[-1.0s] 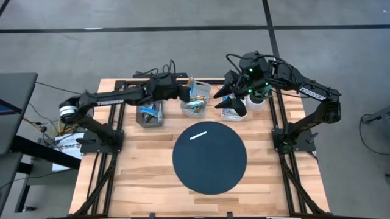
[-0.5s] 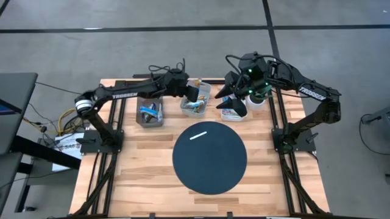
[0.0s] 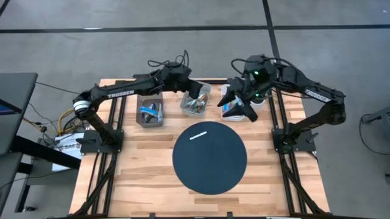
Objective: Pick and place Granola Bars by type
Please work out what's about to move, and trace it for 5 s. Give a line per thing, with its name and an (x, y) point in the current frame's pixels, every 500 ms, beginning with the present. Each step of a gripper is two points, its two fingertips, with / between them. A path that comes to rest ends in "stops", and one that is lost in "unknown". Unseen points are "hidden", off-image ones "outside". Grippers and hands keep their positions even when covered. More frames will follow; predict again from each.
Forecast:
robot's left gripper: (198, 83)/(202, 86) (186, 70)/(190, 74) (169, 66)/(172, 70) (155, 62)/(159, 66) (156, 64)/(159, 68) (157, 65)/(160, 68) (155, 83)/(155, 90) (152, 113)/(150, 120) (148, 127)/(145, 134) (152, 135)/(150, 142) (153, 132)/(152, 139)
robot's right gripper: (222, 116)/(218, 107) (232, 115)/(229, 106) (249, 118)/(246, 110) (250, 124)/(247, 116) (247, 127)/(245, 120) (244, 135)/(242, 126) stops

